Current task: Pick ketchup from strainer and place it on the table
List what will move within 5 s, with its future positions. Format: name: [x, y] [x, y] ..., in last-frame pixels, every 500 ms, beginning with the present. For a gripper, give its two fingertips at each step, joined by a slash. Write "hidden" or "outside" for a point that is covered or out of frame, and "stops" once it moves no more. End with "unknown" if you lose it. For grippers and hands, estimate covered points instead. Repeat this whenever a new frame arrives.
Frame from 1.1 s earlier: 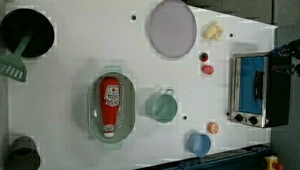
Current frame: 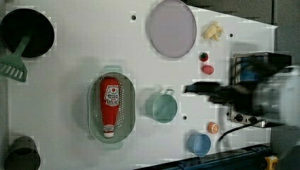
red ketchup bottle: [110, 104] [110, 104] [110, 104] [110, 104] [110, 104] [109, 103] [125, 98] [162, 84] [199, 75] [228, 74] [215, 92]
black robot gripper: [186, 87]/[184, 92] [147, 100]/[148, 106] [111, 113]/[114, 119] [99, 114]/[104, 116] [97, 112]/[104, 113] [99, 107]/[103, 108] [113, 100]/[117, 101] [149, 84]/[149, 87] [187, 74]/[192, 81] [219, 71]/[230, 84] [211, 81]/[221, 95]

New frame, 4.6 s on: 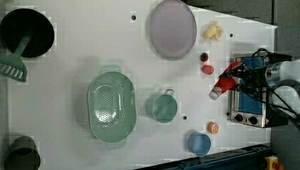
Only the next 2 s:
red ketchup bottle: [227, 79] [210, 96] [200, 107] [200, 105] [200, 101]
black robot gripper: [223, 74]/[230, 89] [206, 83]/[218, 97] [216, 75]/[229, 91] [260, 55]/[271, 76] [280, 53]/[290, 76]

